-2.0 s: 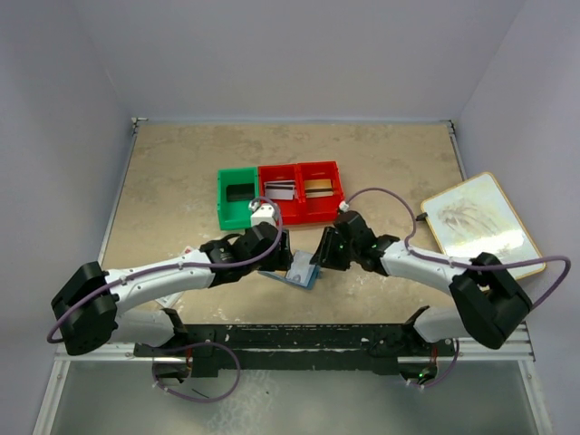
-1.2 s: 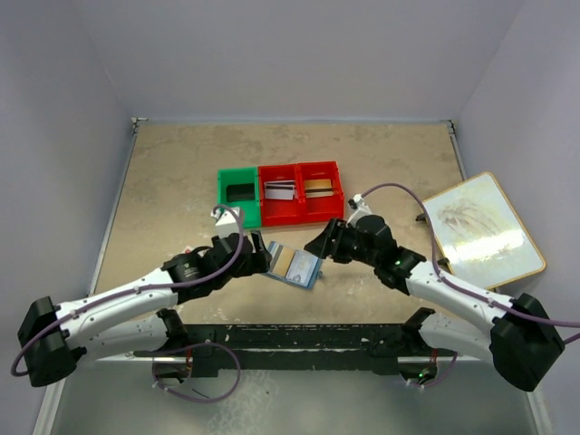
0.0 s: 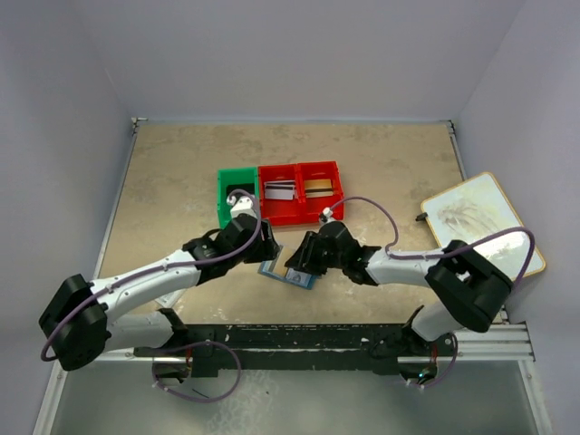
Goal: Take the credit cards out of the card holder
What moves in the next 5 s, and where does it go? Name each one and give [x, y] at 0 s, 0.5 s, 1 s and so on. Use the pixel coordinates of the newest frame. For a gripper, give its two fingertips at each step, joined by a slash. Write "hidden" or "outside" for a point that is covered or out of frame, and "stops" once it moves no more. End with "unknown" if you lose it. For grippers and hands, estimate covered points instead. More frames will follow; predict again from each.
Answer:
robot's left gripper: [260, 249]/[278, 248] [273, 250]/[286, 249] [274, 261]/[281, 261] [267, 262]/[277, 262] [267, 265]/[273, 265] [268, 268]/[271, 268] [267, 269]/[269, 269] [265, 269]/[267, 269] [270, 251]/[278, 250] [271, 258]/[275, 258] [271, 258]/[273, 258]
robot's right gripper: [286, 264]/[293, 266] [287, 256]/[292, 259] [288, 257]/[292, 260] [290, 258]/[294, 261] [289, 260]/[293, 263] [286, 257]/[290, 259] [285, 255]/[285, 255] [290, 257]/[290, 257] [288, 258]/[289, 258] stops

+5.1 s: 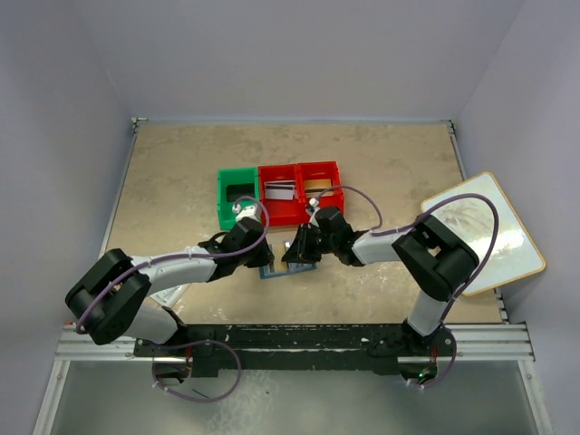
robot's left gripper: [271, 259]/[273, 258] [269, 259]/[272, 259] [266, 262]/[269, 262] [267, 262]/[268, 261] [266, 261]/[268, 261] [265, 262]/[267, 262] [264, 264]/[265, 264] [262, 266]/[263, 266] [264, 266]/[265, 266] [257, 269]/[259, 268] [249, 262]/[257, 260]

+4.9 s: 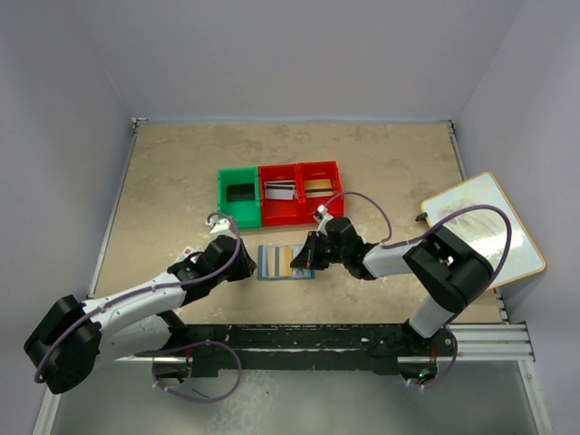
gold card with black stripe: [283, 261] [283, 261] [283, 262] [286, 262] [287, 261] [286, 260] [287, 261] [294, 264] stops
robot's left gripper: [249, 267]/[255, 265] [258, 263]/[265, 261] [270, 262]/[278, 261] [273, 259]/[277, 258] [268, 262]/[271, 261] [269, 263]/[272, 263] [268, 262]/[270, 262] [261, 265]/[264, 265] [286, 255]/[292, 255] [285, 263]/[289, 263] [284, 264]/[287, 263]

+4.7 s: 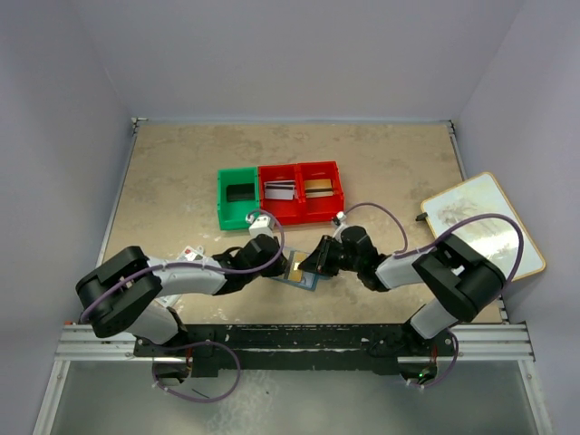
gold card with black stripe: [295, 266] [296, 266] [303, 265] [321, 232] hidden hidden [315, 190] hidden hidden hidden hidden
robot's left gripper: [284, 263]/[288, 263] [284, 264]/[287, 264] [279, 265]/[282, 265] [267, 260]/[275, 259] [232, 241]/[254, 239] [208, 230]/[235, 227] [196, 230]/[225, 227] stops
robot's right gripper: [299, 266]/[301, 267] [295, 265]/[296, 265] [302, 264]/[302, 264] [320, 232]/[320, 232] [346, 201]/[346, 201] [334, 183]/[334, 183] [327, 180]/[327, 180] [320, 178]/[320, 178] [320, 180]/[320, 180] [321, 186]/[322, 182] [320, 189]/[322, 180]

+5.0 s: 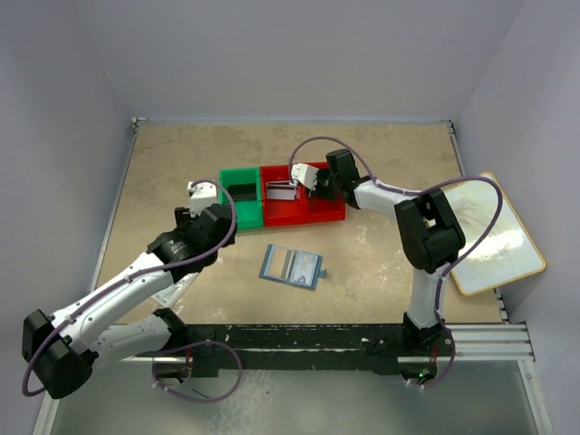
blue card holder: [291, 266] [291, 266] [291, 266] [291, 266] [291, 266] [291, 267] [299, 272] [305, 277] stops
robot's left gripper: [195, 230]/[223, 227] [203, 231]/[232, 230] [247, 235]/[270, 236] [281, 225]/[303, 230] [281, 241]/[300, 247] [276, 257]/[294, 262] [283, 276]/[300, 281] [314, 302]/[330, 307] [284, 277]/[303, 281] [283, 269]/[295, 271] [282, 274]/[288, 275]
robot's right gripper: [320, 190]/[322, 181] [319, 166]/[329, 160] [308, 253]/[314, 253] [300, 294]/[305, 293] [295, 301]/[301, 302] [301, 279]/[307, 282] [304, 260]/[315, 262] [302, 259]/[312, 258] [308, 254]/[317, 254] [306, 268]/[311, 269] [300, 275]/[304, 276]

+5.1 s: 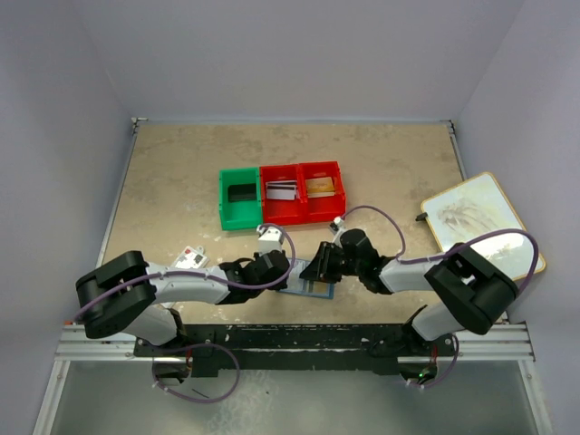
robot's left gripper: [283, 274]/[288, 275] [283, 274]/[286, 275] [282, 274]/[285, 274] [282, 274]/[285, 274] [291, 271]/[298, 272] [296, 273]/[303, 274] [290, 273]/[294, 273] stops

